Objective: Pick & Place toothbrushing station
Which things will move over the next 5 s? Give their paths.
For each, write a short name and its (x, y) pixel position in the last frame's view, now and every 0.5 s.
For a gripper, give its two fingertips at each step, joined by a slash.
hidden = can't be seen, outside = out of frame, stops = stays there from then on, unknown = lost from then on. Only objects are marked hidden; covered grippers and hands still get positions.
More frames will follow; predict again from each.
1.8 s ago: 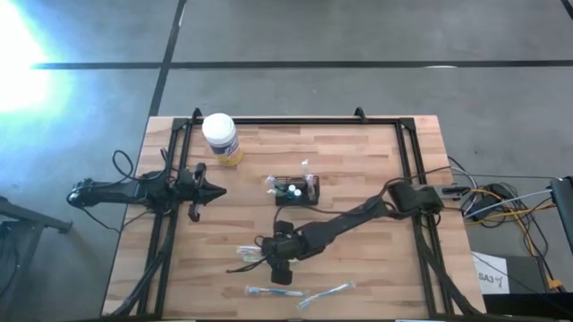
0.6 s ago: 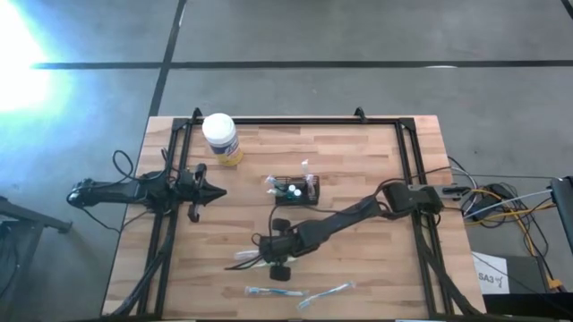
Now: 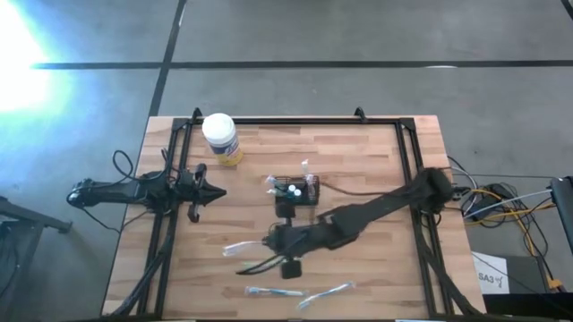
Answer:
pale purple wrapped toothbrush: (252, 244) (298, 226) (339, 210) (365, 201) (366, 201) (375, 196) (376, 191) (375, 190) (367, 194) (348, 199) (325, 203)
robot's left gripper: (226, 194)/(226, 194) (226, 194)/(226, 194) (226, 192)/(226, 193) (226, 192)/(226, 193) (224, 188)/(224, 189) (218, 186)/(218, 187) (221, 185)/(221, 186) (235, 183)/(235, 183) (253, 185)/(252, 187) (283, 186)/(283, 190) (301, 191)/(299, 203)
robot's right gripper: (264, 243)/(264, 242) (306, 226)/(306, 225) (341, 207)/(341, 206) (361, 200)/(361, 199) (362, 200)/(361, 199) (370, 194)/(370, 193) (374, 191)/(374, 190) (373, 191)/(373, 189) (368, 191)/(368, 190) (347, 198)/(347, 197) (323, 203)/(323, 202)

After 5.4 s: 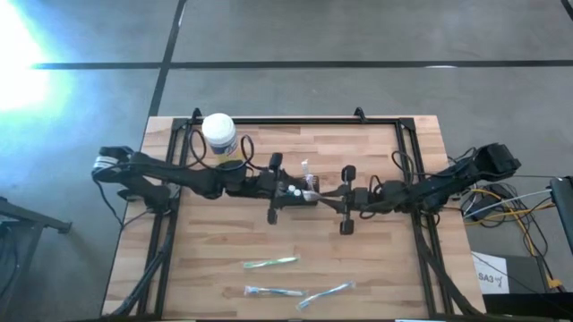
pale purple wrapped toothbrush: (318, 198) (317, 197) (317, 197) (313, 196) (305, 194) (307, 196) (310, 195) (312, 189) (311, 188) (312, 191) (313, 193)
robot's left gripper: (306, 183)/(306, 196) (310, 184)/(310, 197) (317, 187)/(316, 195) (317, 191)/(317, 192) (306, 187)/(306, 188) (305, 195)/(304, 196) (314, 182)/(314, 183) (316, 182)/(316, 183) (317, 184)/(318, 185) (318, 185)/(319, 191) (315, 177)/(316, 191)
robot's right gripper: (317, 196)/(317, 195) (317, 196)/(317, 195) (317, 196)/(317, 195) (317, 196)/(317, 194) (320, 201)/(320, 190) (346, 196)/(346, 195) (358, 193)/(358, 193) stops

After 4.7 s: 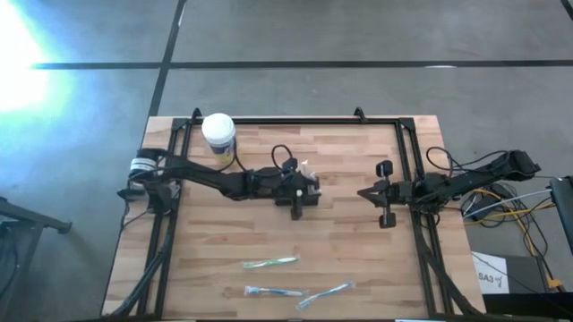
robot's left gripper: (318, 182)/(320, 192) (297, 180)/(296, 195) (238, 190)/(238, 191) (225, 196)/(225, 196) (220, 198)/(220, 198) (223, 200)/(223, 200) stops
robot's right gripper: (358, 193)/(358, 193) (357, 193)/(357, 193) (357, 194)/(357, 193) (356, 192)/(356, 192) (357, 192)/(357, 192) (356, 194)/(356, 194) (356, 191)/(356, 191) (364, 185)/(364, 185) (365, 184)/(365, 184) (357, 197)/(357, 197) (344, 224)/(344, 224)

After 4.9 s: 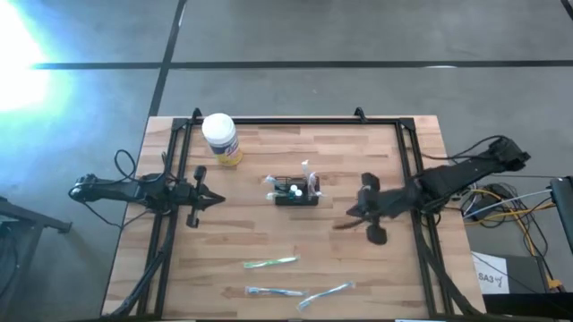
blue and white wrapped toothbrush: (325, 294) (325, 294) (325, 294) (325, 294) (325, 291) (317, 280) (315, 237) (317, 208) (316, 201) (315, 195) (313, 188)
robot's left gripper: (224, 200)/(224, 201) (224, 200)/(224, 200) (224, 200)/(224, 200) (224, 200)/(224, 200) (224, 200)/(224, 201) (224, 199)/(224, 200) (223, 197)/(223, 198) (228, 183)/(228, 184) (252, 176)/(252, 179) (286, 173)/(288, 183) (307, 179)/(308, 190)
robot's right gripper: (347, 215)/(347, 215) (336, 266)/(335, 260) (331, 298)/(329, 285) (330, 300)/(327, 288) (331, 290)/(330, 289) (322, 275)/(321, 275) (313, 238)/(313, 237) (315, 208)/(315, 208) (314, 198)/(313, 198) (314, 197)/(313, 196) (312, 189)/(312, 189)

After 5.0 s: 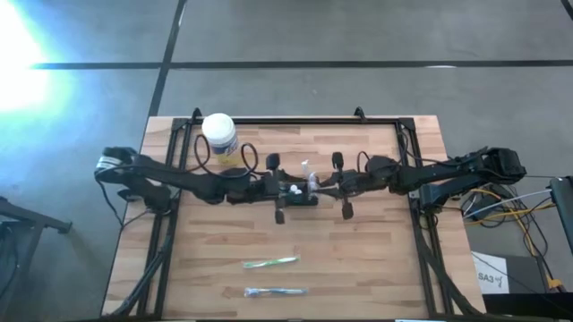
blue and white wrapped toothbrush: (313, 188) (313, 188) (314, 186) (314, 185) (308, 184) (276, 181) (246, 181) (241, 185) (236, 186) (230, 180) (256, 168)
robot's left gripper: (307, 179)/(308, 190) (310, 179)/(311, 188) (311, 175)/(312, 182) (314, 175)/(314, 180) (313, 180)/(312, 181) (289, 174)/(289, 175) (243, 178)/(243, 179) (239, 182)/(239, 183) (238, 183)/(238, 184) (232, 180)/(232, 181) (259, 165)/(259, 166)
robot's right gripper: (312, 189)/(312, 189) (312, 189)/(312, 189) (312, 188)/(312, 188) (312, 186)/(312, 185) (313, 187)/(312, 183) (330, 185)/(328, 177) (357, 178)/(357, 178) (356, 176)/(356, 176) (359, 174)/(359, 174) (359, 169)/(359, 169) (359, 167)/(359, 167)

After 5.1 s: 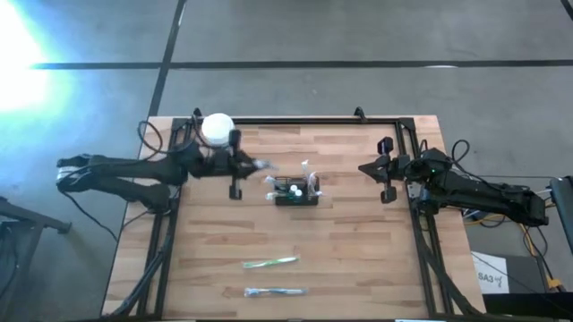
blue and white wrapped toothbrush: (265, 165) (271, 159) (270, 170) (276, 173) (281, 177) stops
robot's left gripper: (265, 160)/(265, 161) (272, 155)/(272, 155) (271, 166)/(270, 167) (277, 168)/(277, 169) (281, 173)/(281, 174) (282, 175)/(282, 176) (282, 176)/(282, 178) (284, 171)/(282, 180) (272, 156)/(270, 168) (240, 165)/(240, 169) (231, 174)/(231, 175)

